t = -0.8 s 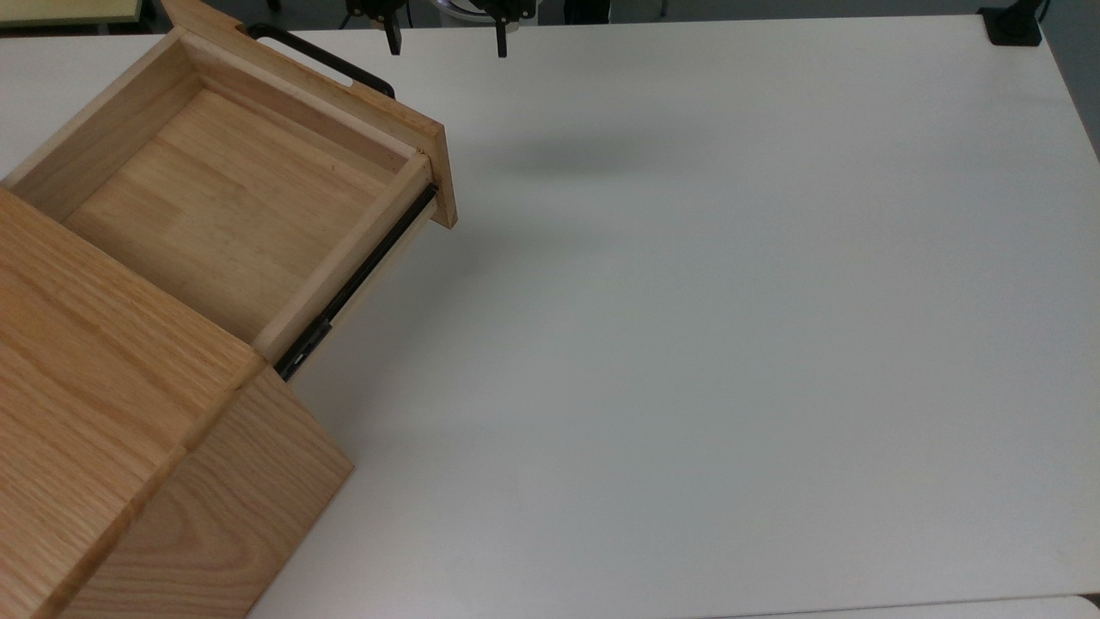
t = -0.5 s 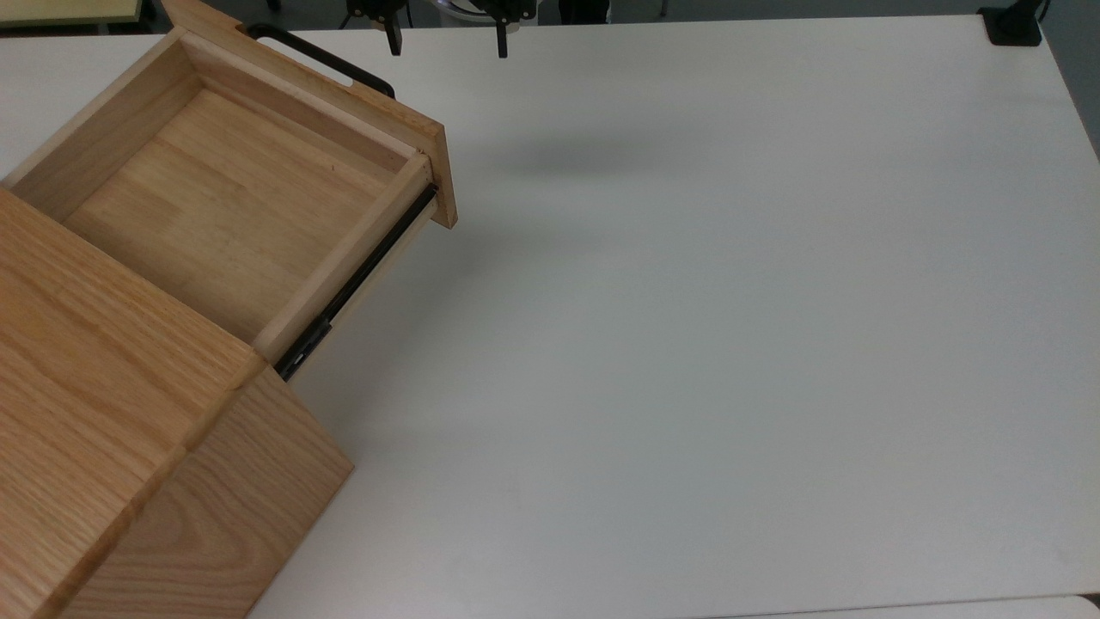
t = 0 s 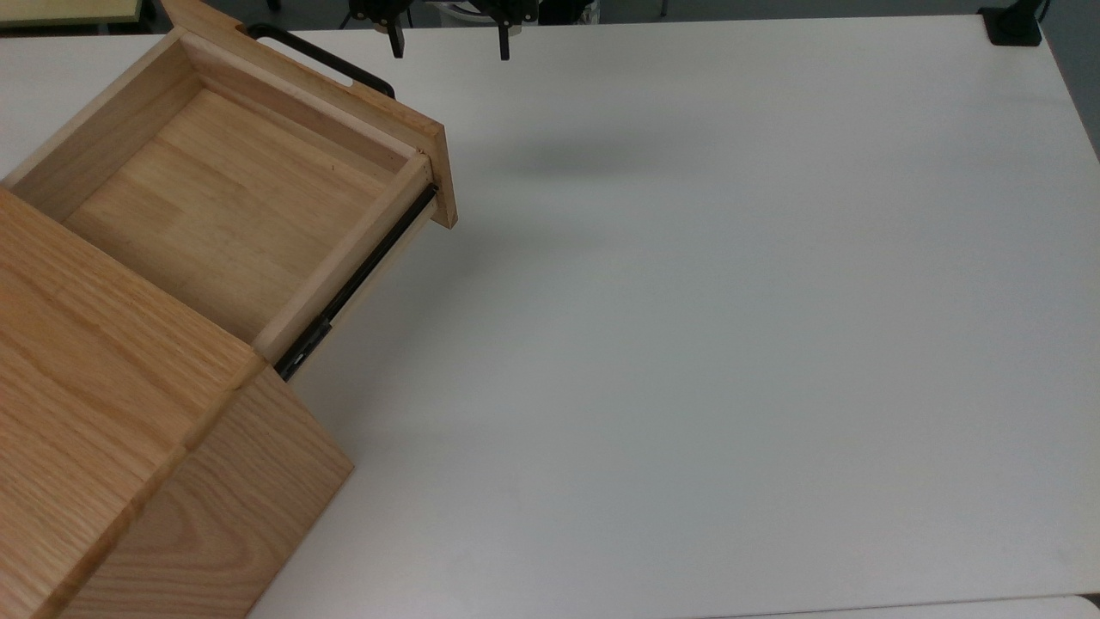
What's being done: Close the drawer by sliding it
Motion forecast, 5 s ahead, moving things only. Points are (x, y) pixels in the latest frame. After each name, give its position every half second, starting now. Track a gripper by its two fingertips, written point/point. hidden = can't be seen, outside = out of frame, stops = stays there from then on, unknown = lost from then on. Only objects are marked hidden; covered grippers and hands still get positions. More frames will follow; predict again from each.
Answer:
wooden drawer with black handle: (232, 194) (232, 194) (232, 194) (232, 194) (231, 196) (218, 208) (171, 255) (116, 310) (66, 360) (41, 387) (41, 387)
black robot gripper: (399, 57)/(505, 58) (399, 57)/(505, 57) (400, 42)/(501, 25) (370, 31)/(446, 29) (343, 34)/(387, 47) (326, 67)/(338, 77) (267, 108)/(278, 118) (218, 164)/(228, 173) (174, 216)/(184, 224) (150, 240)/(162, 247) (160, 179)/(184, 198)

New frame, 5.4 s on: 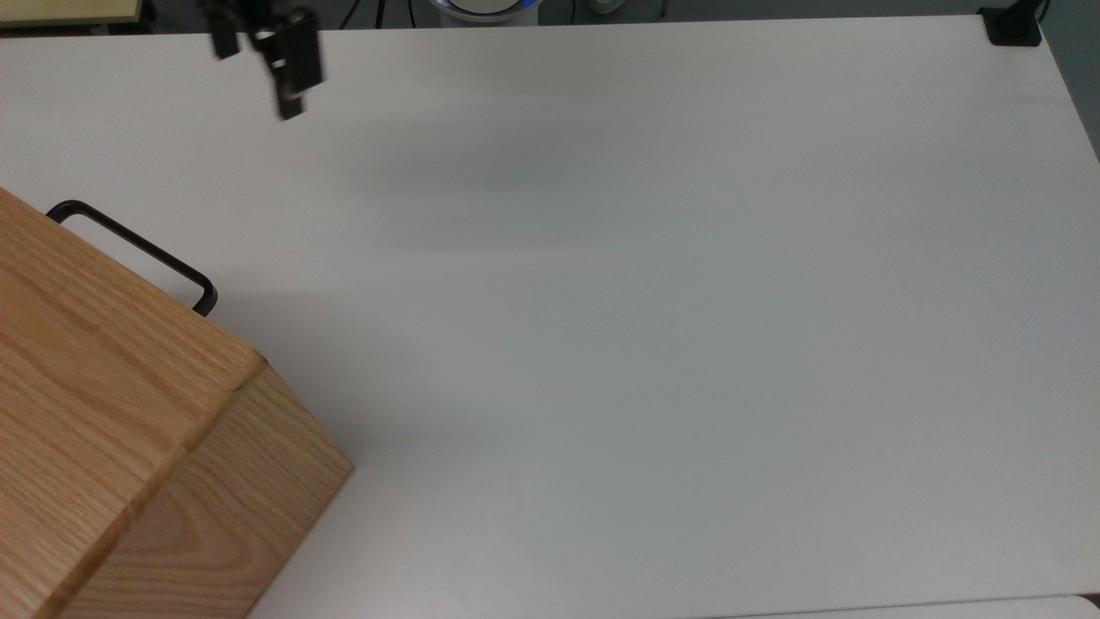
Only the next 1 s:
black robot gripper: (225, 55)/(289, 115) (320, 3)/(410, 58) (310, 20)/(421, 40)

